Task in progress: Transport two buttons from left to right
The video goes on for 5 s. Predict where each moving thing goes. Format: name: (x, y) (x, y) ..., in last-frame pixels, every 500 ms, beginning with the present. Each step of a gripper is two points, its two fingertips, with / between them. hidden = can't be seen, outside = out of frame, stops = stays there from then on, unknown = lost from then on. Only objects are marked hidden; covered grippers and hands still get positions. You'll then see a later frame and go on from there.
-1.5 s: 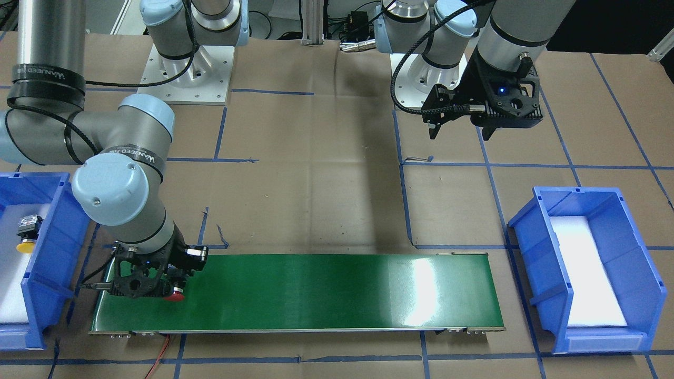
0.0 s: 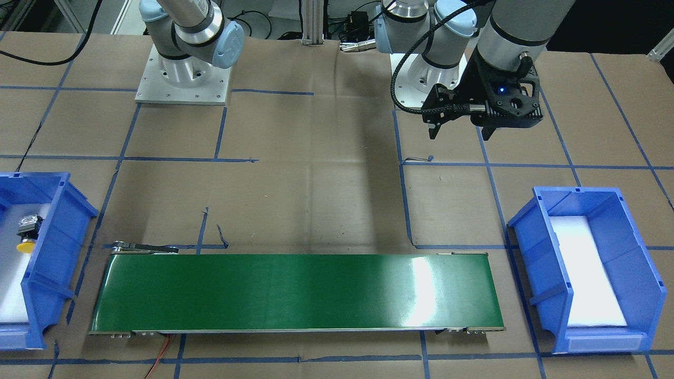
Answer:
robot's right gripper: outside (7, 270)/outside (27, 271)/(6, 275) (28, 273)/(6, 276) (24, 278)/outside (6, 272)/outside outside (48, 178)/outside (149, 142)/(94, 140) (194, 131)/(140, 130) (196, 132)/(143, 131)

